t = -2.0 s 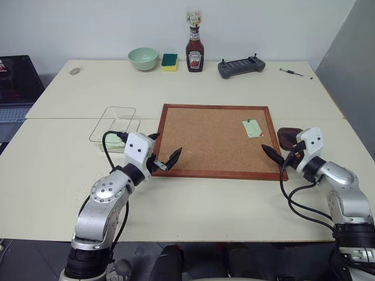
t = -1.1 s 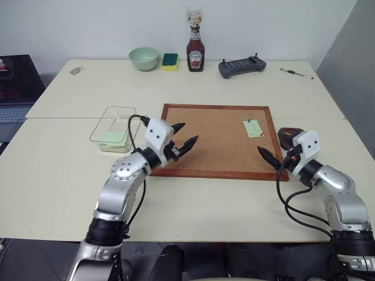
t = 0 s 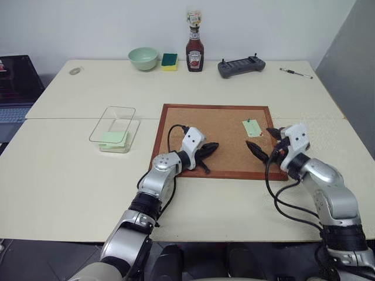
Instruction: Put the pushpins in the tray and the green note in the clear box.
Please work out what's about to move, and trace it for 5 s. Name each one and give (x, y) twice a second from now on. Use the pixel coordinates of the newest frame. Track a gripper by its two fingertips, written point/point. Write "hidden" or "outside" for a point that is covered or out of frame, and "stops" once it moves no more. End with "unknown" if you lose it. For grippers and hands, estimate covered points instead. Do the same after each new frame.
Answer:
right gripper: (246, 140)/(266, 129) (244, 126)/(260, 117) (244, 124)/(254, 118) (246, 121)/(248, 119) (246, 115)/(249, 114) (252, 108)/(254, 106) (276, 115)/(278, 113) (291, 135)/(295, 132) (289, 136)/(297, 131) (265, 132)/(275, 130) (260, 134)/(265, 133)

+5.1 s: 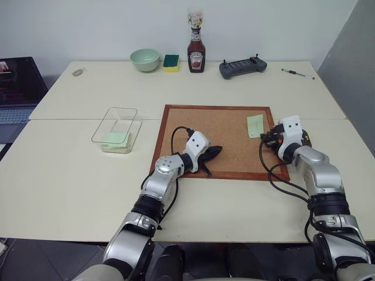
left gripper: (221, 146)/(223, 148) (221, 146)/(223, 148) (221, 147)/(222, 148) (220, 148)/(222, 149) (221, 148)/(222, 149) (221, 148)/(222, 149) (221, 148)/(223, 149) (221, 148)/(222, 149) (221, 148)/(222, 149) (216, 140)/(222, 146) (211, 133)/(224, 145)
right gripper: (260, 135)/(264, 133) (260, 132)/(262, 131) (265, 125)/(267, 123) (287, 131)/(290, 128) (286, 139)/(292, 135) (267, 139)/(280, 132) (244, 137)/(258, 132) (245, 134)/(252, 131) (247, 131)/(250, 129) (240, 127)/(242, 126) (233, 124)/(234, 123)

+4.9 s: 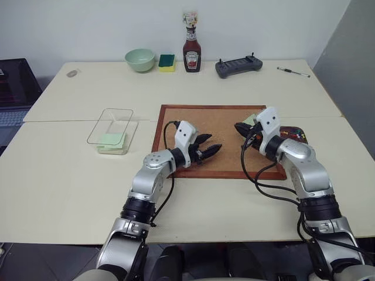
green paper note: (251, 125) (244, 127) (238, 129) (236, 129) (235, 128) (233, 130) (233, 130) (230, 131) (222, 135) (219, 135) (219, 135)
left gripper: (212, 135)/(222, 145) (215, 132)/(229, 143) (220, 130)/(235, 141) (225, 129)/(237, 138) (233, 131)/(236, 133) (236, 130)/(237, 132) (237, 129)/(238, 130) (234, 129)/(236, 131) (226, 133)/(227, 134) (224, 133)/(225, 134) (223, 132)/(225, 134)
right gripper: (234, 125)/(236, 124) (228, 124)/(229, 122) (222, 124)/(223, 122) (221, 122)/(222, 121) (220, 122)/(221, 120) (222, 120)/(223, 118) (225, 117)/(228, 114) (247, 108)/(250, 106) (279, 131)/(284, 126) (282, 141)/(293, 132) (280, 143)/(293, 133)

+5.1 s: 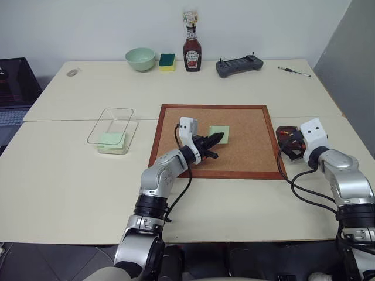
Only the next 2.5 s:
green paper note: (219, 135) (184, 129) (140, 123) (96, 117) (106, 128) (116, 138)
left gripper: (223, 132)/(224, 133) (187, 127)/(189, 128) (143, 121)/(145, 121) (98, 115)/(100, 115) (109, 105)/(122, 109) (121, 94)/(144, 102)
right gripper: (279, 143)/(293, 133) (251, 144)/(263, 130) (219, 146)/(228, 125) (187, 148)/(192, 121) (191, 145)/(198, 119) (195, 142)/(204, 117)

